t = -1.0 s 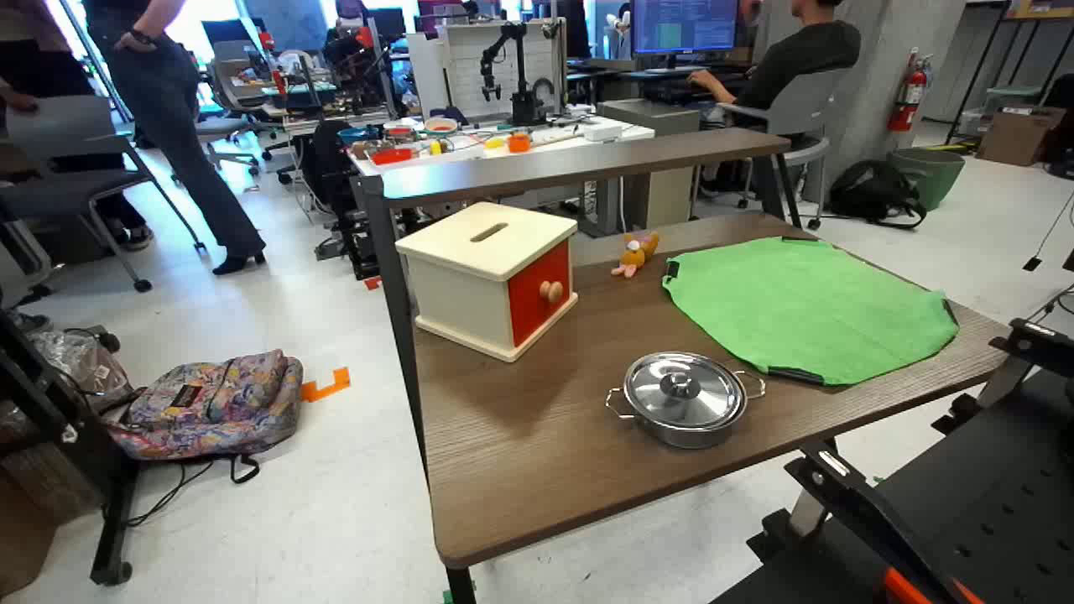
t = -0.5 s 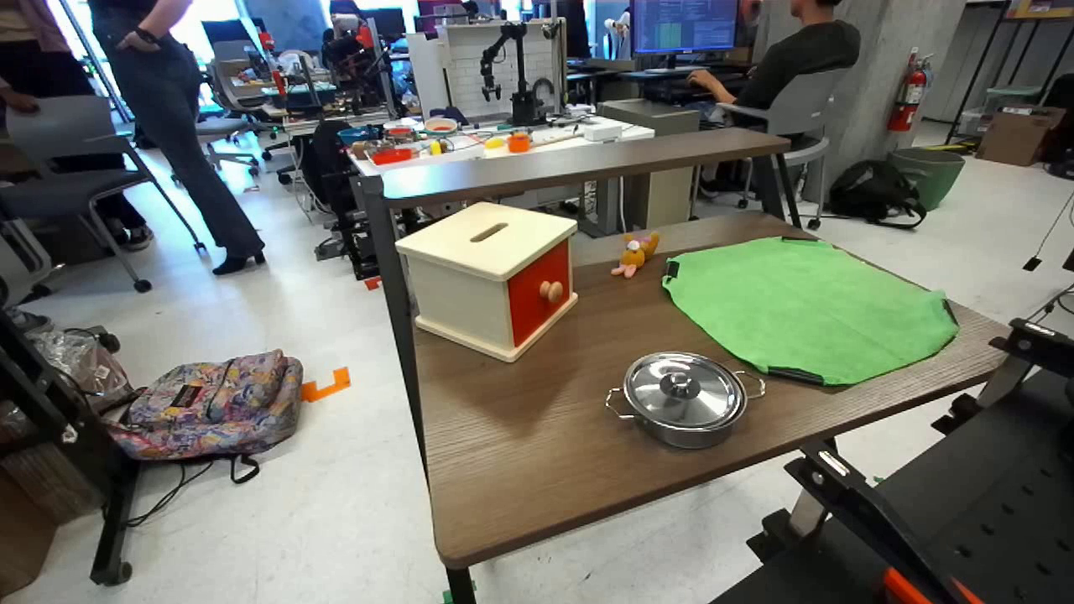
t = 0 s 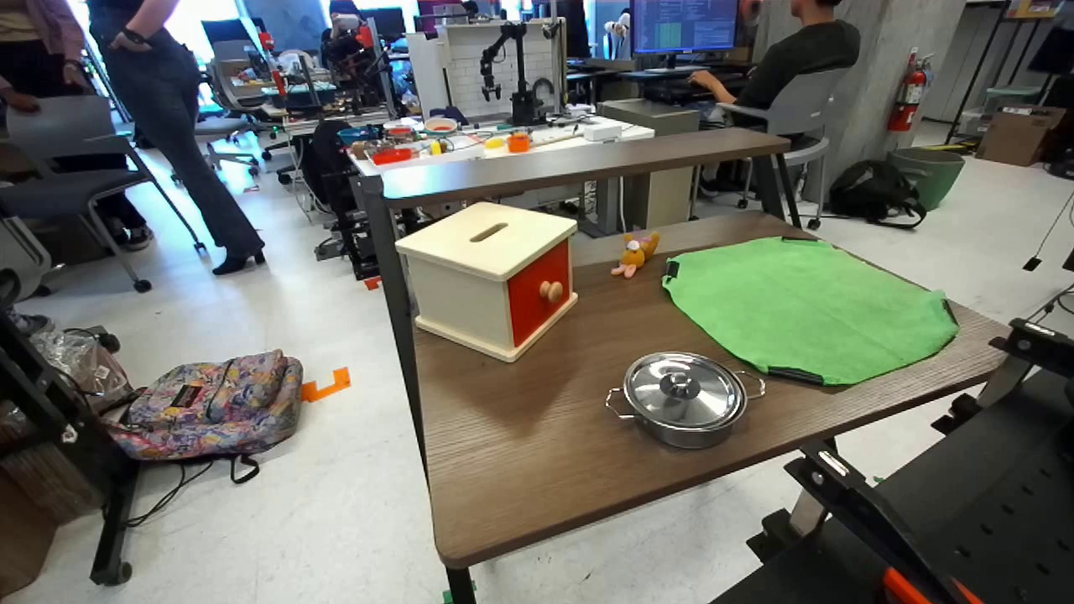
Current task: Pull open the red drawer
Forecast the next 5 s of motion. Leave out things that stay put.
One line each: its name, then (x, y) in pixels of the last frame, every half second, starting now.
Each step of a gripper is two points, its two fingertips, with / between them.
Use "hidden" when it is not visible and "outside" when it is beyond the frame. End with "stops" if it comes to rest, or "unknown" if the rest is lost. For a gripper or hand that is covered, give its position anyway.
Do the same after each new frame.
gripper: outside/(1050, 76) (897, 198)/(854, 210) (750, 260)/(713, 286) (666, 270)/(632, 302) (621, 255)/(582, 287) (606, 264)/(566, 297) (608, 279)/(568, 312) (598, 293)/(559, 326) (576, 290)/(539, 321) (562, 301)/(547, 314) (558, 313)/(554, 316)

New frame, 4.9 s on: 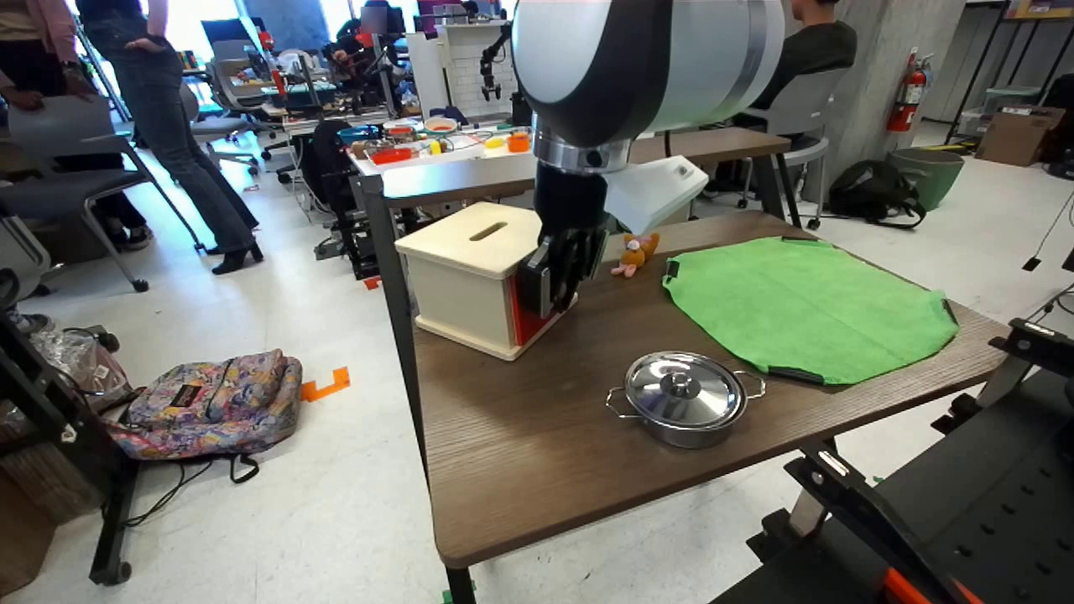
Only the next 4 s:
red wooden drawer: (502, 285) (504, 285) (517, 287) (536, 291) (549, 293) (566, 296) stops
gripper: (558, 313)/(554, 316) (562, 314)/(558, 318) (575, 318)/(571, 321) (601, 324)/(597, 327) (611, 323)/(608, 327) (648, 318)/(644, 321) (706, 296)/(685, 316) (717, 276)/(681, 307) (727, 216)/(689, 243)

